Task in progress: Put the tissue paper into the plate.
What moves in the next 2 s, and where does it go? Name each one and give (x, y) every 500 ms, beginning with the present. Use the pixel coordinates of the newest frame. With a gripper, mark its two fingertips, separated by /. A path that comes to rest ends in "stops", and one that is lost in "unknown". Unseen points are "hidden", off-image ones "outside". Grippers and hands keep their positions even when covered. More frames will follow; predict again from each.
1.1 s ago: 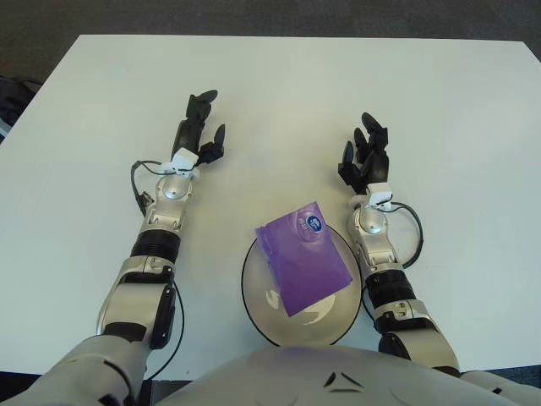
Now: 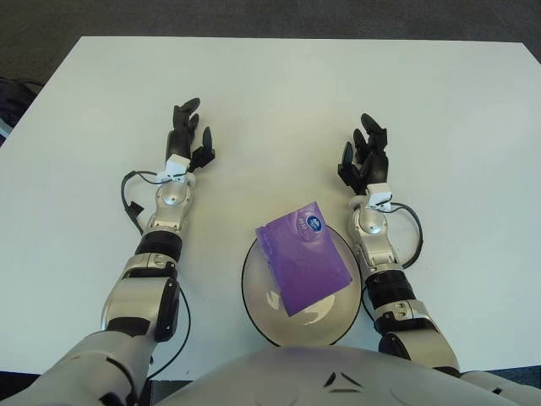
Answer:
left gripper: (208, 128)/(199, 99) (207, 129)/(198, 99) (206, 136)/(199, 99) (209, 145)/(201, 102) (213, 149)/(204, 103)

